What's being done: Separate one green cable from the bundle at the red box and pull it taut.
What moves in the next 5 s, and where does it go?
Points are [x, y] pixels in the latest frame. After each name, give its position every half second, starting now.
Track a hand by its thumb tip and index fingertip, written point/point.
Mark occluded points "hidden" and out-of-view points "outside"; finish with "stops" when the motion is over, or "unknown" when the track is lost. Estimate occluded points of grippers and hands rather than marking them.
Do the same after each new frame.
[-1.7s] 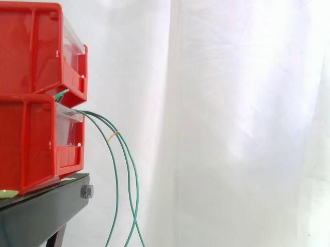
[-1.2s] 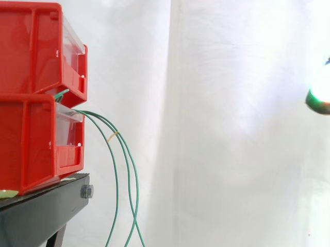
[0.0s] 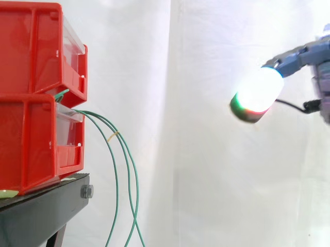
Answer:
green cable: [127, 164] [127, 164] [127, 164] [127, 164] [127, 164] [127, 163] [127, 163] [127, 162] [126, 160] [133, 160] [137, 161]
five-fingered robot hand: [329, 18]/[242, 110] [276, 20]/[186, 116] [223, 22]/[129, 121] [229, 56]/[140, 142] [210, 91]/[121, 172] [200, 89]/[110, 175] [190, 86]/[100, 178] [180, 84]/[89, 181] [179, 68]/[81, 179] [179, 72]/[88, 183] [179, 75]/[93, 187]

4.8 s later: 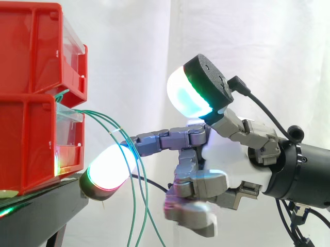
green cable: [137, 161] [137, 161] [135, 161] [135, 161] [140, 159] [147, 158] [155, 156] [163, 166] [172, 175] [165, 178] [157, 181]
five-fingered robot hand: [179, 74]/[93, 186] [179, 77]/[94, 187] [179, 79]/[93, 185] [179, 80]/[93, 186] [184, 86]/[100, 195] [191, 94]/[112, 207] [199, 103]/[124, 220] [208, 143]/[136, 227] [217, 183]/[148, 234] [238, 209]/[165, 239] [260, 236]/[182, 245]

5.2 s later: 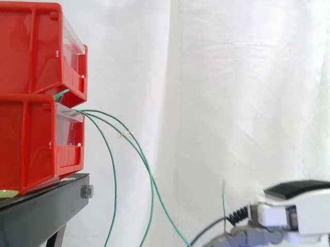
green cable: [154, 183] [158, 168] [158, 162] [154, 163] [147, 164] [140, 165] [127, 167] stops
five-fingered robot hand: [268, 246]/[188, 246] [298, 246]/[221, 246] [322, 246]/[244, 246] outside outside outside [329, 67]/[265, 163] [329, 67]/[268, 170] [329, 68]/[279, 184] [328, 62]/[290, 195] [327, 60]/[296, 202]

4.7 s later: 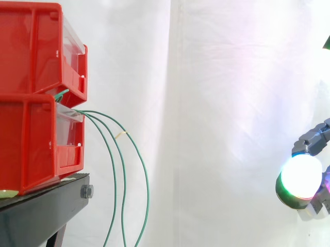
five-fingered robot hand: [326, 57]/[294, 198] [327, 62]/[298, 204] [327, 61]/[297, 203] [327, 61]/[295, 201] [328, 61]/[295, 202] [329, 64]/[297, 205] [329, 67]/[297, 205] [329, 70]/[298, 205] [329, 72]/[298, 205] [329, 72]/[298, 205] [329, 72]/[288, 200]

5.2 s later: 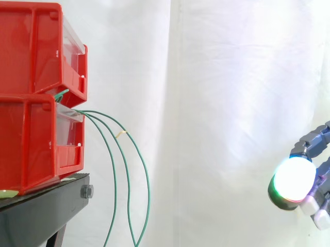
five-fingered robot hand: [329, 72]/[284, 199] [329, 72]/[286, 195] [329, 72]/[292, 194] [329, 71]/[290, 184] [329, 70]/[288, 175] [329, 73]/[295, 196] [329, 75]/[300, 208] [329, 75]/[300, 208] [329, 75]/[300, 208] [329, 76]/[299, 208] [328, 81]/[298, 208]

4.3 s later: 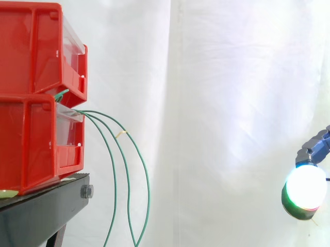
five-fingered robot hand: [329, 75]/[300, 208] [329, 79]/[299, 208] [328, 83]/[297, 207] [326, 87]/[295, 207] [326, 87]/[296, 207] [326, 87]/[296, 207] [325, 86]/[296, 207] [324, 86]/[296, 207] [327, 87]/[295, 207] [329, 89]/[294, 207] [329, 89]/[294, 207]

